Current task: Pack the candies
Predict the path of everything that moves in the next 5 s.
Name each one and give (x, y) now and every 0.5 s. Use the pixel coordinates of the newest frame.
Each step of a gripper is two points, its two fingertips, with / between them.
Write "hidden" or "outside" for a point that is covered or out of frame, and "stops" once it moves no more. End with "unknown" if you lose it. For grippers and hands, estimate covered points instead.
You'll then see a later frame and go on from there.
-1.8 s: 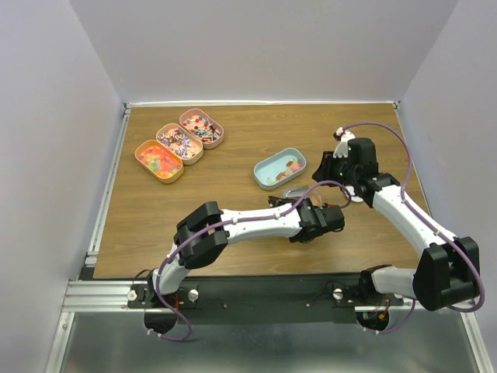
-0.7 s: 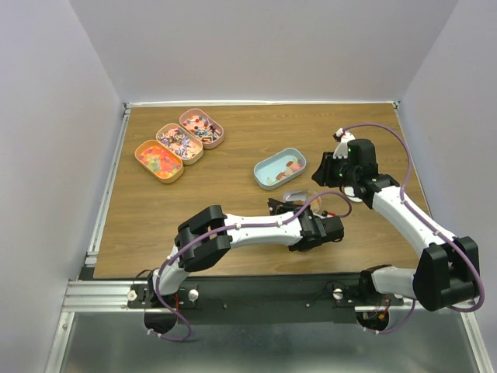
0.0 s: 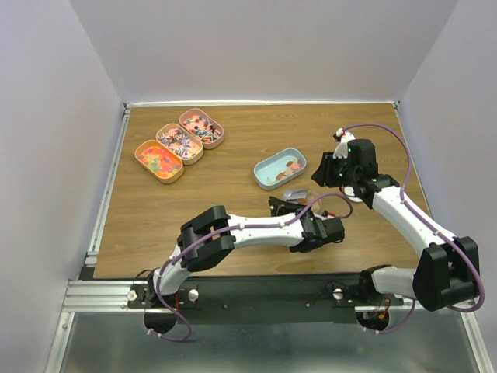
metal scoop: (293, 197) (294, 200) (301, 194) (295, 194) (285, 199) (278, 215) (280, 225) (275, 226) stops
robot's left gripper: (271, 199)/(270, 200) (272, 201)/(271, 202) (274, 199)/(274, 201) (269, 203)/(269, 205) (260, 202)/(260, 203) (256, 226)/(257, 227) (258, 229)/(261, 237) (263, 202)/(272, 217) (257, 145)/(273, 162) (264, 147)/(272, 157) (270, 160)/(271, 161)
robot's right gripper: (313, 176)/(320, 176) (313, 176)/(320, 176) (314, 166)/(321, 166) (315, 160)/(322, 160) (305, 168)/(311, 167) (303, 174)/(309, 173) (304, 177)/(310, 176) (310, 170)/(328, 169) (320, 174)/(344, 176) (321, 179)/(345, 182) (322, 181)/(346, 183)

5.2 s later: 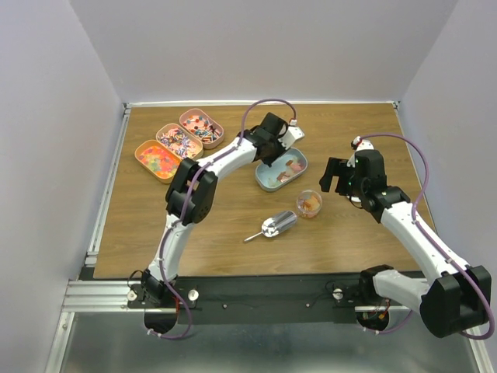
light blue candy tray: (281, 169) (254, 160) (174, 157) (139, 171) (133, 180) (135, 181) stops
robot's left gripper: (271, 159)/(271, 159) (244, 154)/(244, 154) (162, 156)/(162, 156) (120, 181)/(120, 181) (119, 189)/(119, 189) (118, 188)/(121, 185) (125, 186)/(129, 182) (115, 168)/(127, 159) (186, 134)/(205, 138) (199, 147)/(214, 154) (195, 151)/(209, 157)
robot's right gripper: (322, 181)/(346, 183) (322, 180)/(346, 182) (319, 180)/(342, 182) (314, 182)/(337, 182) (314, 183)/(337, 183) (314, 184)/(336, 183) (313, 184)/(336, 184) stops

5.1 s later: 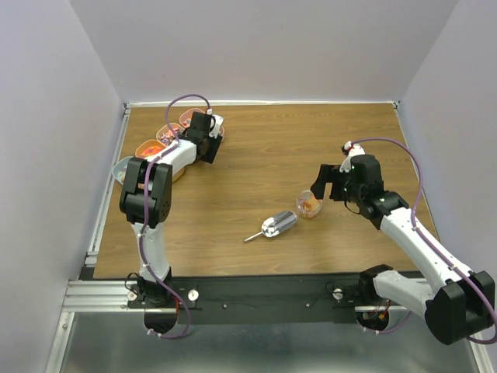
orange candy tray: (159, 161) (159, 161) (159, 161) (162, 163) (178, 176) (213, 175) (245, 171) (267, 169) stops
robot's left gripper: (195, 151)/(209, 157) (192, 151)/(206, 157) (176, 162)/(191, 165) (177, 171)/(192, 175) (203, 183)/(203, 183) (257, 173)/(257, 173) (275, 185)/(282, 195) (245, 154)/(261, 165) (198, 159)/(222, 168) (195, 156)/(220, 163) (196, 154)/(219, 162)
robot's right gripper: (312, 187)/(335, 187) (312, 187)/(335, 187) (312, 187)/(335, 187) (312, 187)/(335, 187) (312, 187)/(335, 187) (312, 187)/(335, 187) (313, 187)/(336, 187) (306, 162)/(328, 161) (276, 146)/(288, 138) (266, 154)/(271, 148) (269, 147)/(269, 147)

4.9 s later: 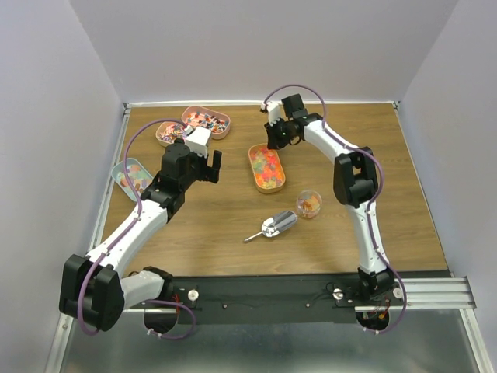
orange candy tray: (267, 168) (280, 170) (306, 162) (313, 161) stops
metal scoop: (275, 226) (275, 226) (275, 226) (275, 226) (275, 226) (275, 226) (275, 226) (274, 225) (273, 214) (280, 192) (285, 174)
robot's left gripper: (196, 154)/(219, 163) (195, 154)/(220, 163) (210, 159)/(232, 171) (230, 173)/(249, 190) (219, 167)/(240, 181) (208, 160)/(230, 170) (208, 160)/(231, 170) (208, 160)/(231, 171) (220, 159)/(241, 176) (238, 168)/(250, 192) (254, 170)/(261, 192)
robot's right gripper: (268, 148)/(268, 148) (294, 153)/(294, 153) (331, 159)/(331, 159) (335, 157)/(341, 159) (300, 160)/(308, 159) (291, 206)/(300, 207) (291, 217)/(300, 218) (286, 217)/(290, 218) (288, 202)/(288, 202) (304, 163)/(304, 163) (301, 166)/(301, 166)

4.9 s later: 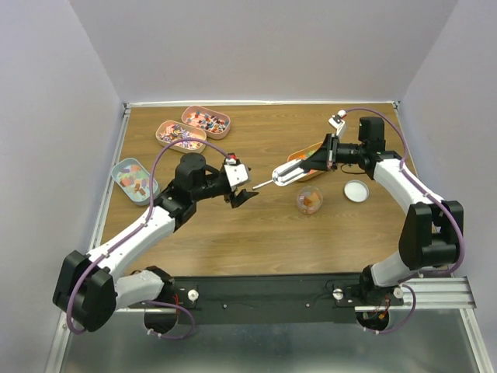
orange candy tray: (313, 161) (313, 161) (313, 161) (313, 161) (313, 161) (313, 161) (313, 161) (310, 161) (298, 167) (281, 175) (279, 174)
metal scoop: (285, 174) (284, 172) (284, 171) (284, 171) (283, 174) (280, 169) (279, 165) (275, 167) (268, 170) (260, 177) (258, 182)
robot's left gripper: (252, 170)/(259, 192) (262, 176)/(266, 187) (265, 179)/(269, 189) (264, 178)/(268, 185) (266, 180)/(266, 181) (262, 173)/(262, 174) (266, 164)/(267, 165) (269, 165)/(269, 165) (259, 170)/(260, 171) (253, 177)/(254, 177) (255, 173)/(256, 174)
robot's right gripper: (301, 165)/(301, 165) (301, 164)/(301, 164) (300, 162)/(300, 162) (300, 163)/(300, 163) (299, 165)/(299, 166) (319, 138)/(328, 140) (334, 153)/(342, 152) (334, 153)/(335, 153) (319, 160)/(319, 160) (303, 164)/(303, 164) (300, 163)/(300, 163)

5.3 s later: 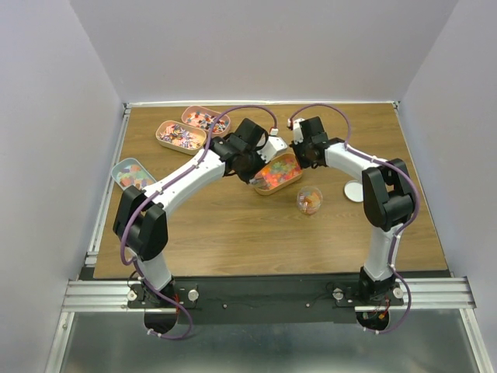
orange candy tray: (277, 174) (277, 174) (276, 174) (276, 174) (276, 174) (278, 173) (278, 173) (278, 173) (279, 173) (284, 175) (288, 176)
metal scoop: (257, 180) (256, 179) (263, 176) (272, 172) (277, 169) (280, 168) (280, 166) (276, 165) (278, 172) (287, 184) (294, 190)
robot's left gripper: (252, 176)/(253, 177) (251, 175)/(251, 176) (254, 175)/(255, 176) (261, 177)/(262, 178) (267, 176)/(267, 176) (263, 180)/(264, 181) (263, 180)/(263, 180) (257, 174)/(258, 175) (254, 180)/(255, 180) (266, 197)/(266, 198) (269, 199)/(270, 199)
robot's right gripper: (300, 164)/(300, 164) (299, 164)/(299, 164) (299, 164)/(299, 164) (298, 164)/(298, 164) (298, 164)/(298, 164) (300, 164)/(300, 164) (300, 164)/(300, 164) (299, 156)/(308, 152) (301, 147)/(313, 144) (316, 168)/(335, 167) (325, 189)/(346, 193)

